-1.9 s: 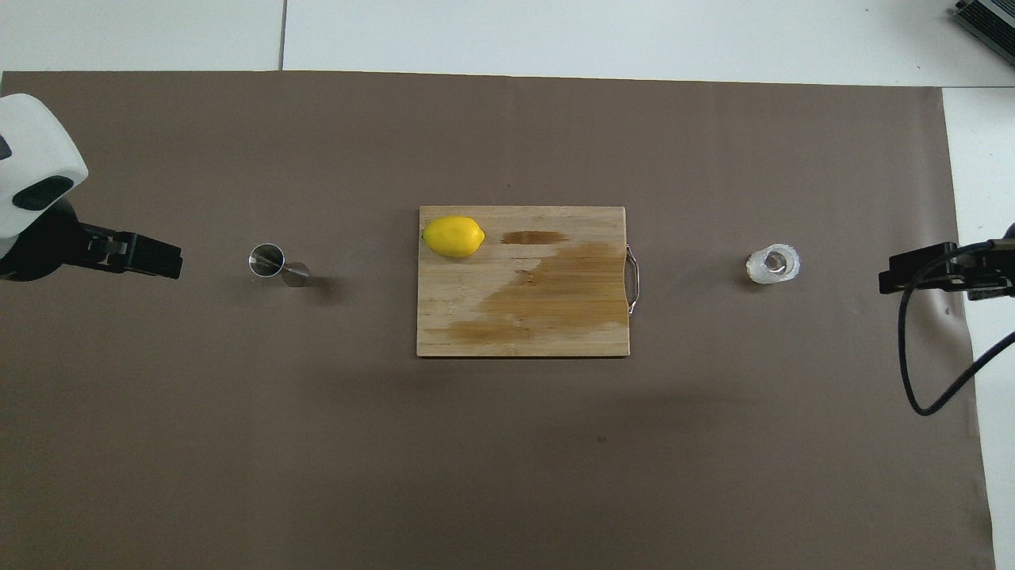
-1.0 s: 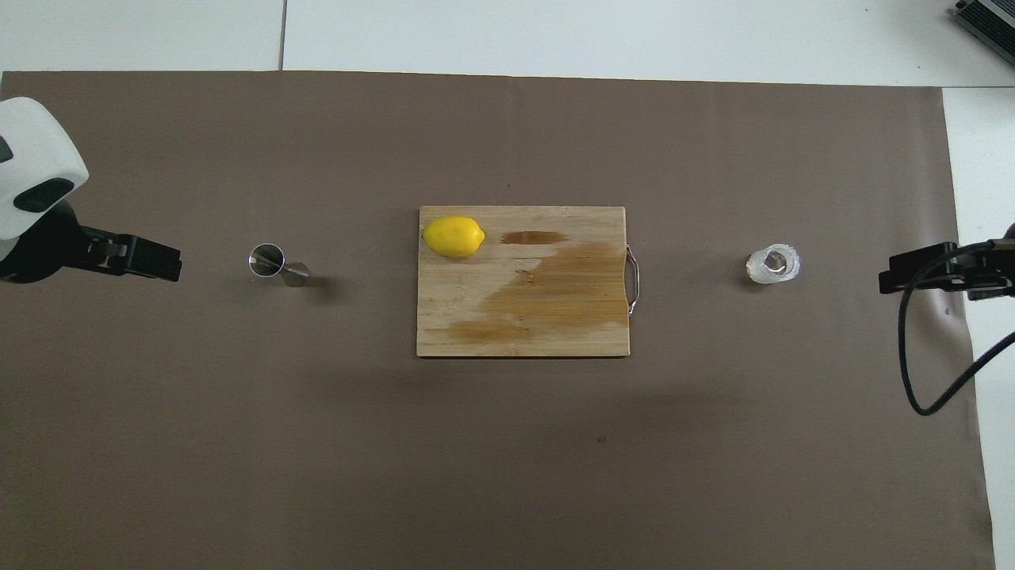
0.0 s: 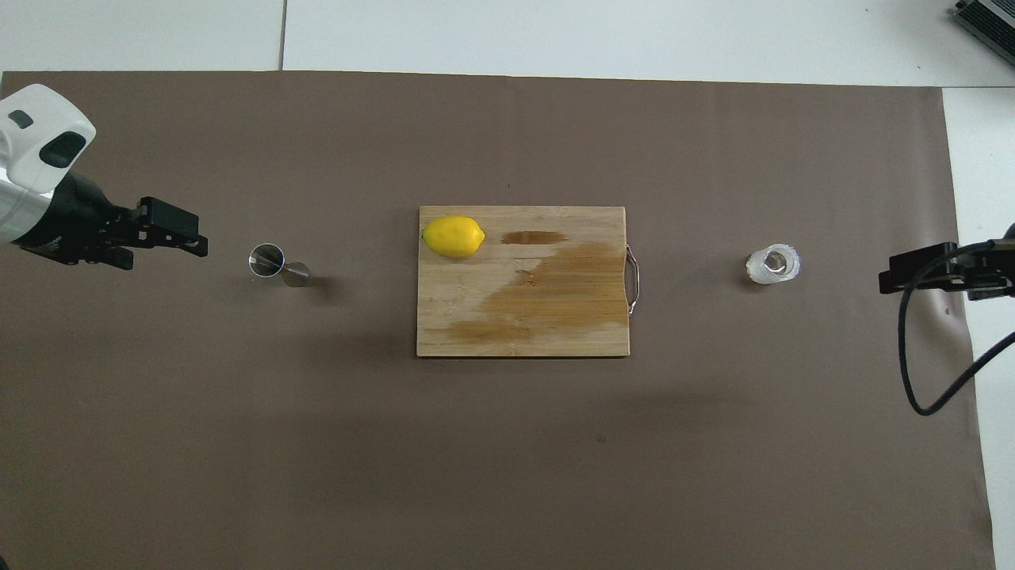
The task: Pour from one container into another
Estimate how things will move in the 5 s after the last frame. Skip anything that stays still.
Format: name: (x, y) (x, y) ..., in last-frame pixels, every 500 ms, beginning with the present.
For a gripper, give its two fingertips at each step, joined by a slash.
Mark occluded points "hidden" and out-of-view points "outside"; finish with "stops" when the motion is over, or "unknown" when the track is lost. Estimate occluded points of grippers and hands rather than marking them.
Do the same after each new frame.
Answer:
robot's left gripper: (199, 246)/(128, 259) (226, 229)/(181, 279) (234, 222)/(218, 287) (236, 234)/(237, 297) (247, 235)/(258, 294) (257, 236)/(269, 293) (260, 238)/(272, 296) (265, 236)/(277, 293) (267, 237)/(279, 289) (270, 240)/(280, 285) (275, 246)/(282, 275)

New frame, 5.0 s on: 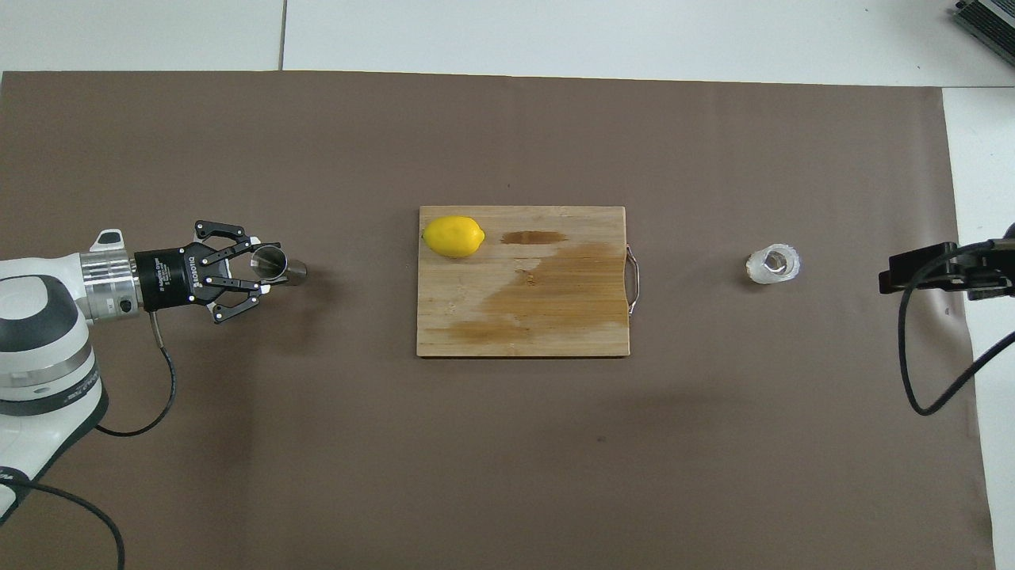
metal jigger: (278, 266) (297, 256) (391, 237) (483, 245) (530, 262) (557, 250) (571, 241) (569, 244) stops
robot's left gripper: (275, 246)/(282, 275) (300, 235)/(306, 265) (391, 213)/(399, 245) (483, 218)/(500, 247) (523, 246)/(543, 272) (557, 232)/(577, 257) (564, 223)/(583, 247) (562, 226)/(581, 249) (562, 227)/(580, 251) (559, 226)/(579, 251) (552, 222)/(581, 259)

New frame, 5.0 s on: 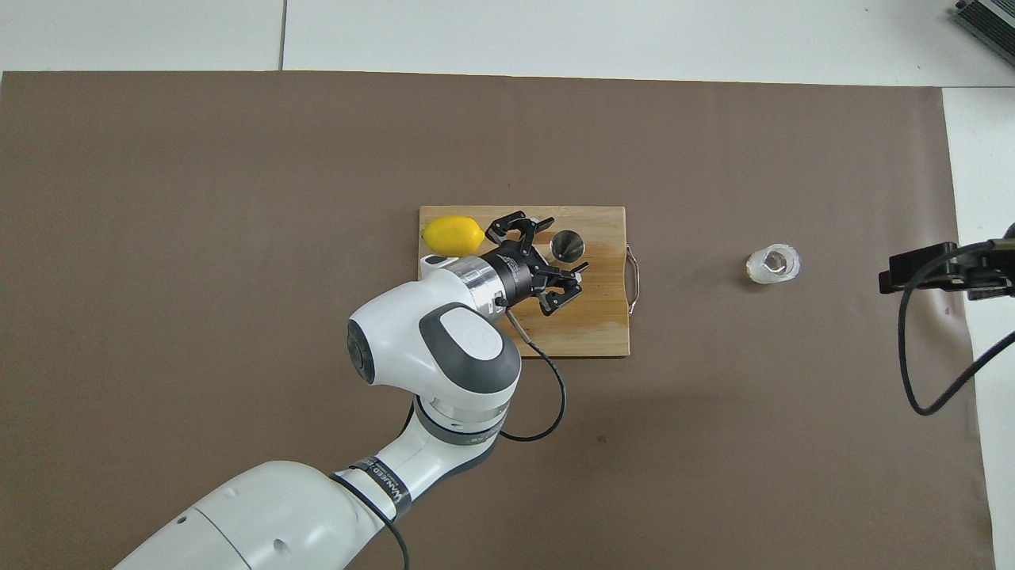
small clear glass: (772, 264) (772, 264) (772, 264) (772, 264) (772, 264) (772, 264) (772, 264) (772, 264) (766, 256) (736, 233) (676, 219)
robot's left gripper: (550, 221)/(581, 260) (548, 214)/(585, 262) (538, 177)/(580, 230) (499, 133)/(530, 196) (436, 131)/(439, 203) (358, 153)/(328, 213) (267, 189)/(206, 221) (175, 236)/(98, 248) (173, 266)/(86, 268) (143, 271)/(53, 270) (133, 271)/(43, 268)
robot's right gripper: (970, 289)/(887, 283) (976, 284)/(895, 288) (987, 254)/(939, 313) (913, 239)/(904, 308) (837, 228)/(835, 287) (785, 238)/(785, 292) (768, 243)/(770, 296) (758, 245)/(759, 287) (754, 247)/(755, 275) (720, 217)/(719, 247) (672, 205)/(666, 236)

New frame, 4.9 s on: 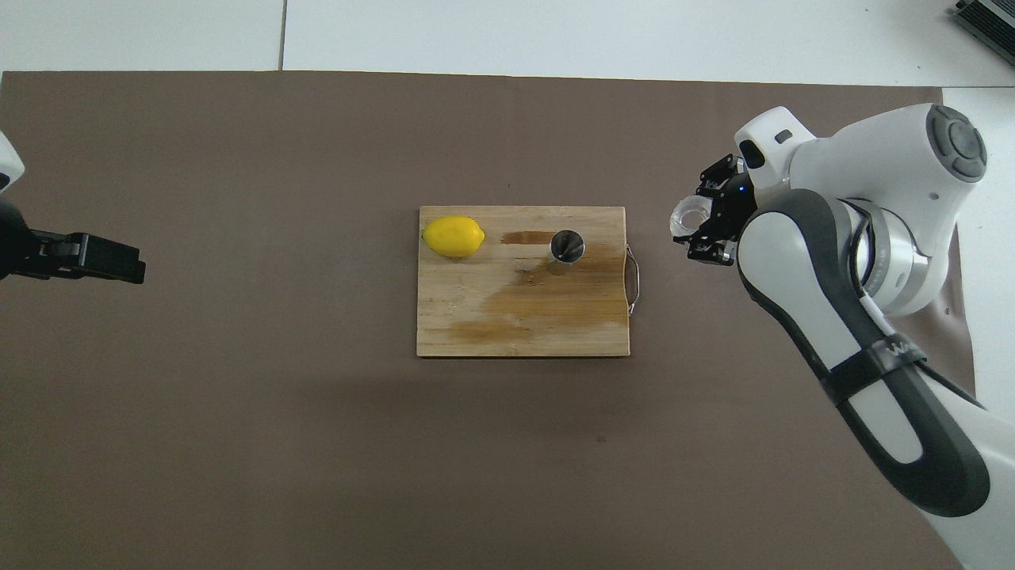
small clear glass: (692, 217) (627, 227) (613, 236) (606, 241) (600, 244) hidden hidden hidden hidden hidden hidden
robot's right gripper: (683, 207)/(678, 238) (628, 217)/(622, 249) (618, 221)/(614, 253) (615, 220)/(611, 252) (609, 218)/(607, 251) stops

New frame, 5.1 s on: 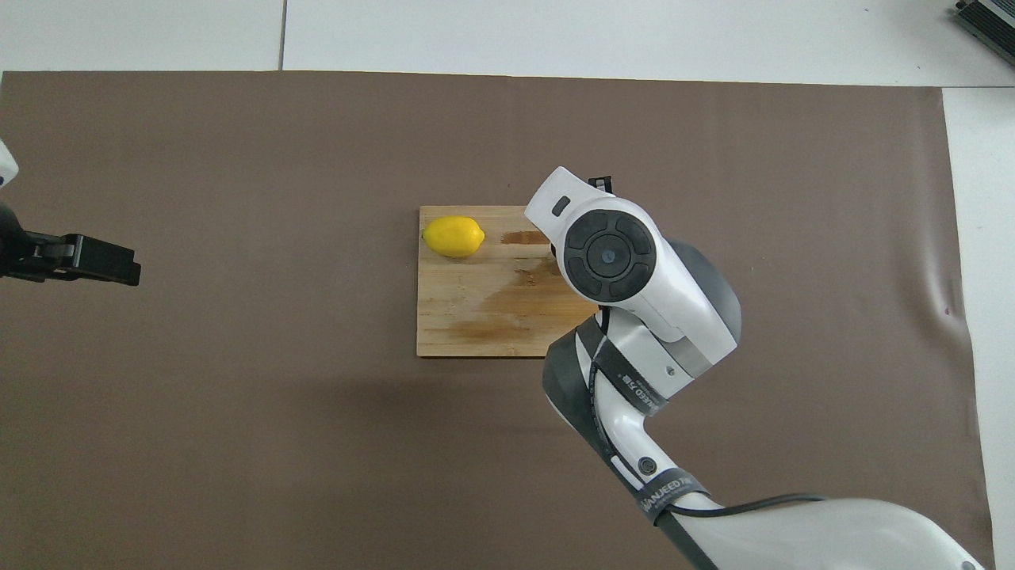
small clear glass: hidden hidden hidden (593, 233) (628, 210) (690, 209) (760, 263) (758, 277) stops
robot's right gripper: (603, 212)/(607, 245) (599, 209)/(601, 242) (598, 208)/(598, 241) (599, 207)/(597, 240) (629, 194)/(623, 228) (683, 192)/(677, 224) (750, 249)/(746, 278) (747, 262)/(743, 291) (740, 260)/(736, 294) (744, 247)/(735, 301) (769, 260)/(746, 311)

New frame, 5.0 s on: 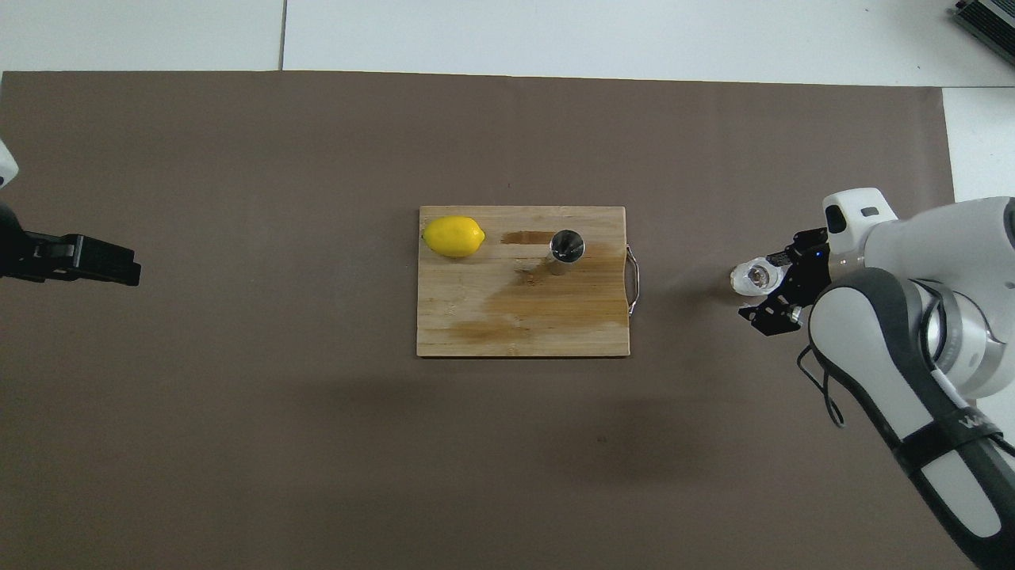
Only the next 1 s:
robot's right gripper: (769, 262)/(744, 311) (799, 291)/(751, 319) (874, 304)/(802, 308)

